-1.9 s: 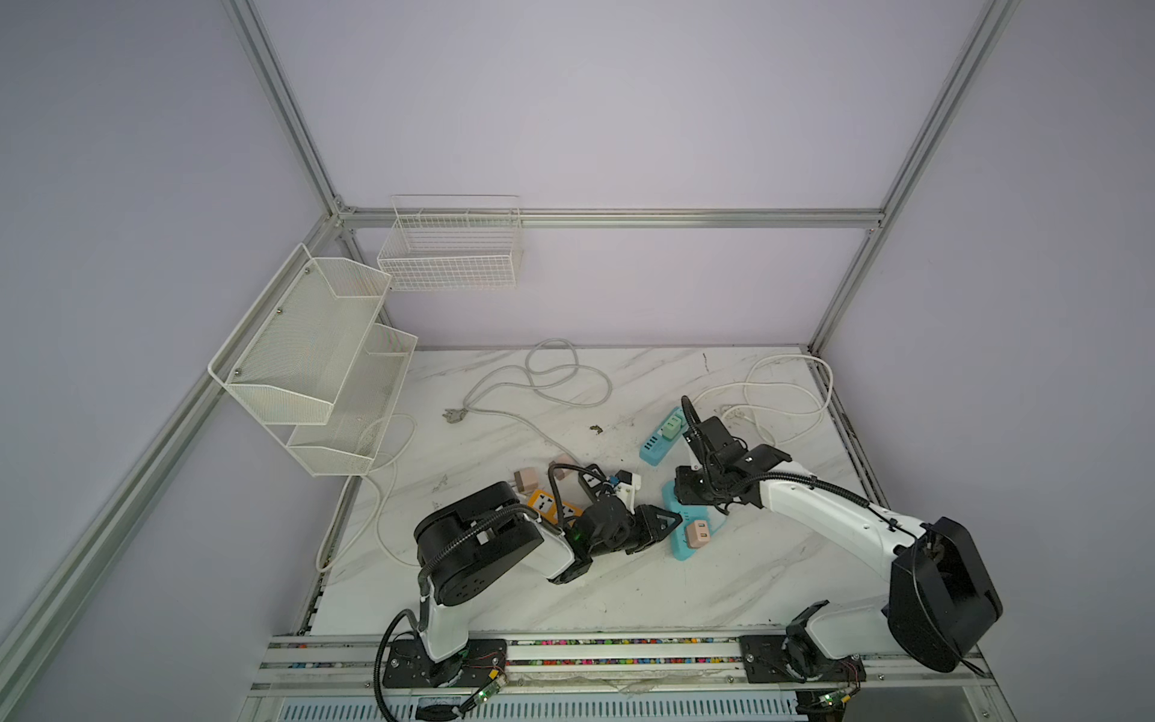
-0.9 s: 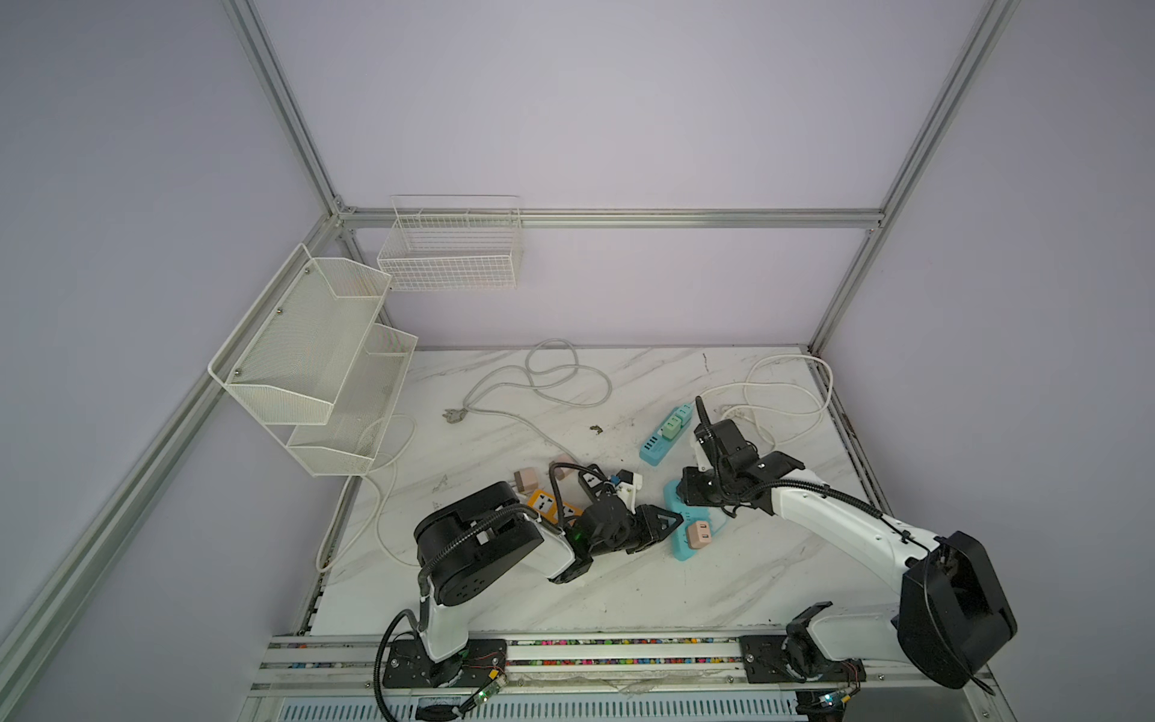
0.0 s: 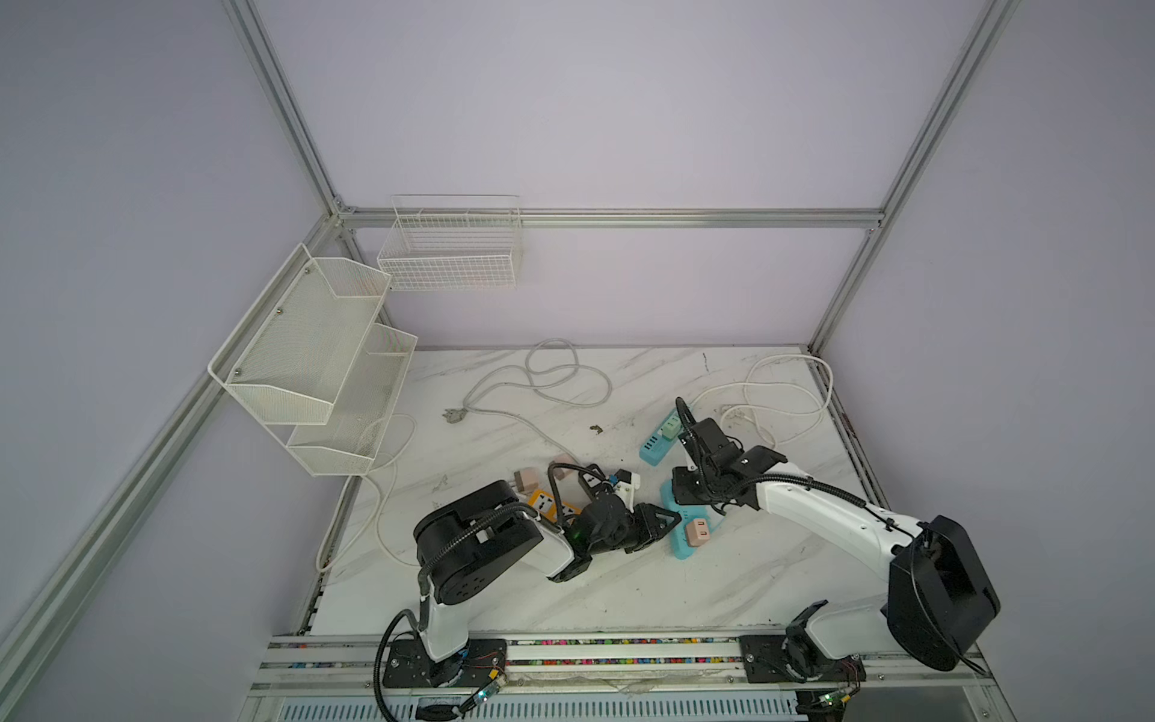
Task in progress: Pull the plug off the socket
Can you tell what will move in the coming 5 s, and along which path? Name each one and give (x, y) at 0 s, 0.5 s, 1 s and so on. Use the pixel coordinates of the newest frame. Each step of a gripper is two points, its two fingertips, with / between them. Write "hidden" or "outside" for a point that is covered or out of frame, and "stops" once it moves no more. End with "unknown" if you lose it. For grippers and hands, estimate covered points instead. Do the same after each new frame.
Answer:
robot's right gripper: (676, 489)/(688, 489) (675, 479)/(687, 479) (716, 453)/(725, 458) (711, 463)/(718, 469) (710, 467)/(718, 473) (710, 467)/(719, 474) (714, 461)/(733, 474) (687, 467)/(713, 475) (681, 503)/(710, 506) (675, 535)/(700, 537) (675, 538)/(692, 539)

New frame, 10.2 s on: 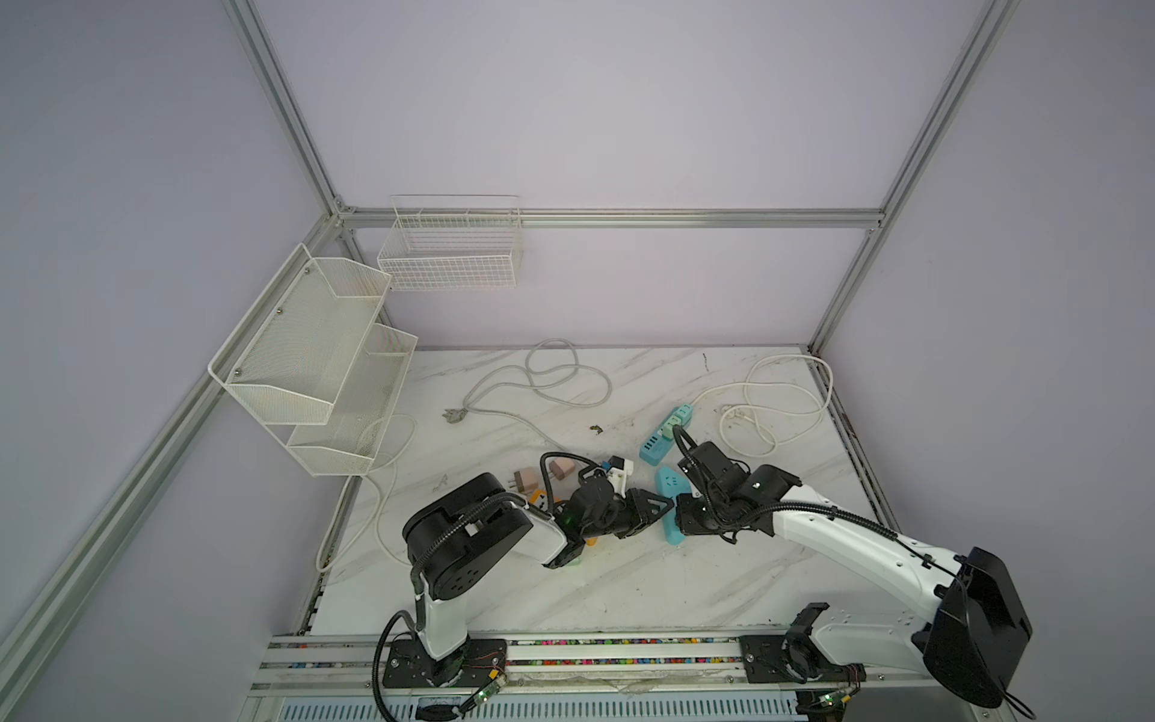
pink plug adapter: hidden hidden hidden hidden hidden hidden (706, 453) (711, 467) (718, 487) (724, 502) (724, 502)
robot's left gripper: (666, 512)/(672, 507) (665, 515)/(672, 510) (665, 516)/(671, 511) (667, 514)/(673, 510) (667, 514)/(673, 510) (668, 521)/(675, 517) (668, 522)/(675, 517) (664, 530)/(675, 523) (660, 533)/(676, 525) (656, 535)/(676, 526) (647, 536)/(670, 528)
robot's right gripper: (679, 519)/(691, 519) (677, 523)/(689, 523) (676, 524)/(688, 524) (678, 523)/(690, 523) (686, 514)/(697, 516) (678, 495)/(690, 497) (695, 457)/(706, 461) (712, 465)/(721, 471) (721, 494)/(729, 500) (718, 498)/(726, 505) (719, 495)/(736, 508)

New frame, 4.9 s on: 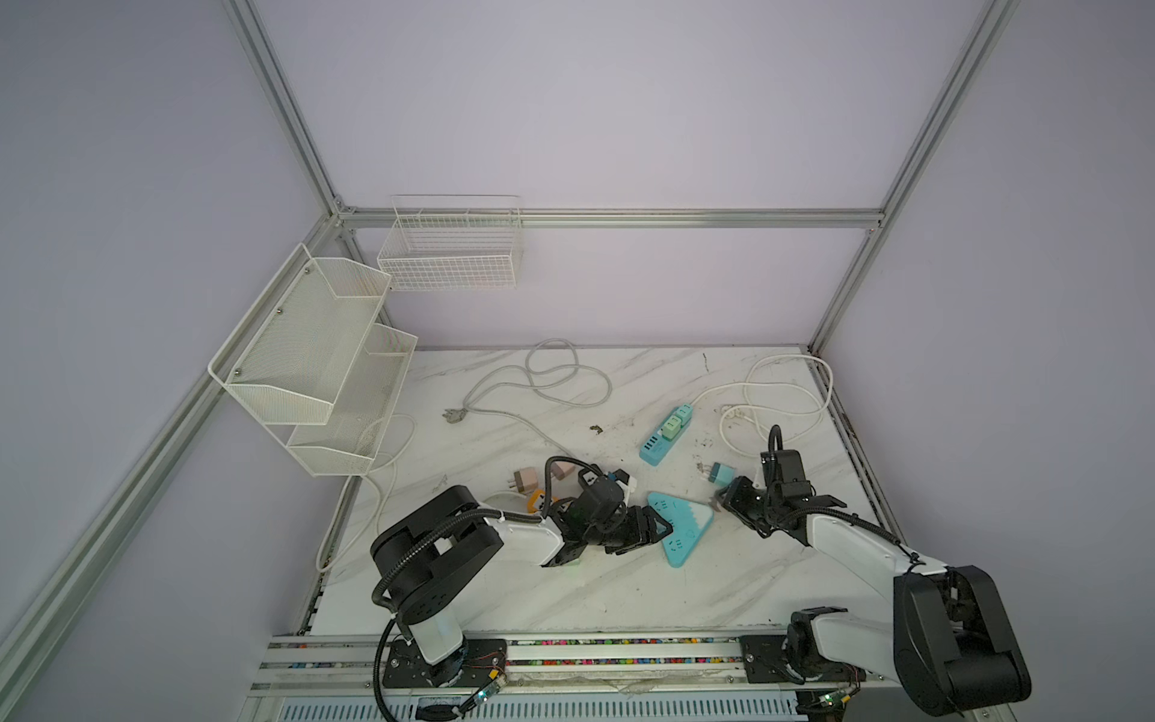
robot's left gripper: (649, 537)/(671, 529) (645, 503)/(670, 499) (622, 457)/(647, 455) (629, 438)/(652, 438) (638, 444)/(659, 444) (663, 451)/(682, 451) (661, 444)/(680, 444) (647, 449)/(665, 447) (654, 453)/(668, 451) (664, 456)/(676, 454) (663, 456)/(675, 455)
robot's right gripper: (718, 496)/(731, 507) (726, 464)/(749, 478) (709, 443)/(734, 454) (698, 427)/(726, 437) (697, 419)/(728, 430) (705, 421)/(739, 433) (703, 424)/(740, 435) (682, 424)/(720, 430) (681, 423)/(712, 429) (677, 426)/(700, 431) (676, 431)/(693, 435)

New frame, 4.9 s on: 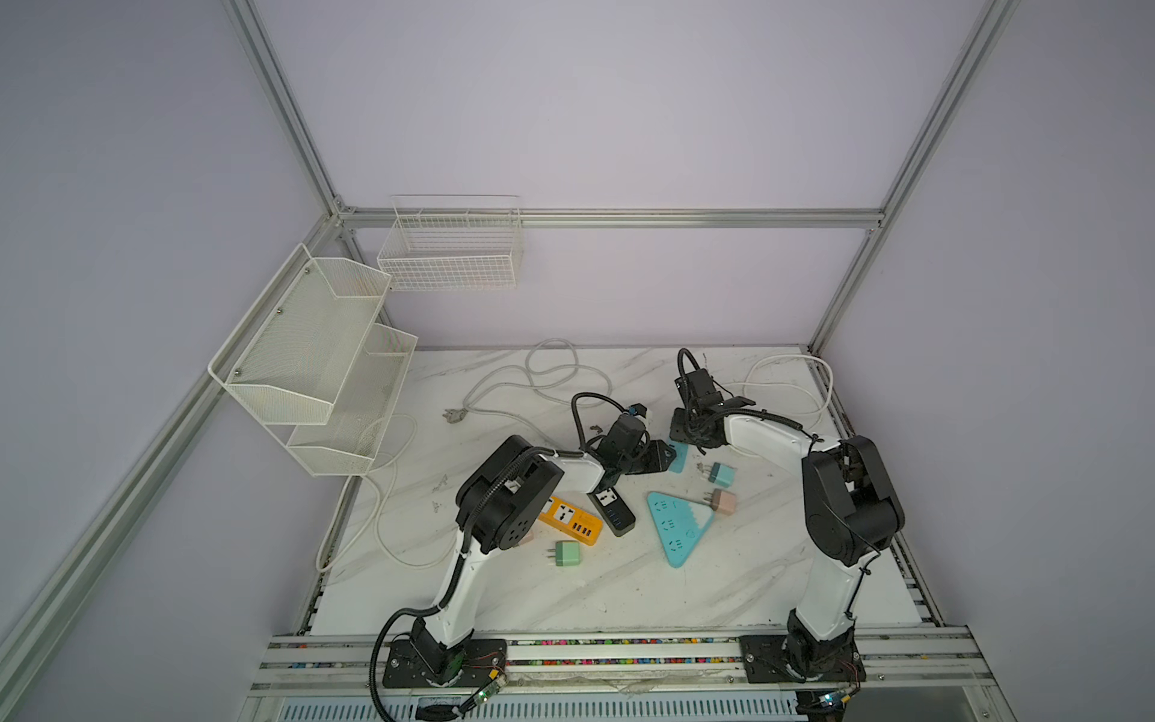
robot's right gripper: (677, 430)/(694, 434) (679, 433)/(690, 436) (676, 434)/(686, 436) (676, 433)/(687, 436) (676, 433)/(687, 435) (677, 423)/(688, 426) (720, 413)/(729, 418) (704, 435)/(712, 440) (699, 441)/(707, 447) (702, 439)/(719, 449) (707, 426)/(731, 436)

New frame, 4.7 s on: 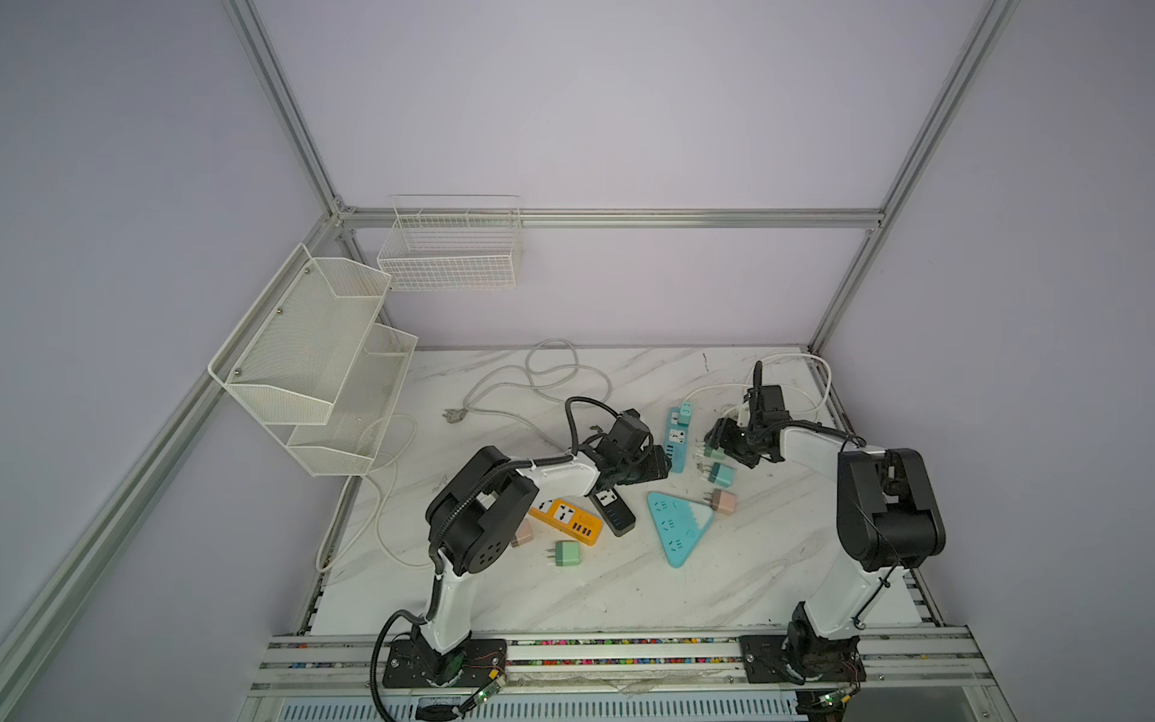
robot's right gripper: (706, 438)/(726, 449) (695, 414)/(720, 422) (674, 404)/(699, 408) (676, 408)/(694, 411) (675, 411)/(690, 413) stops

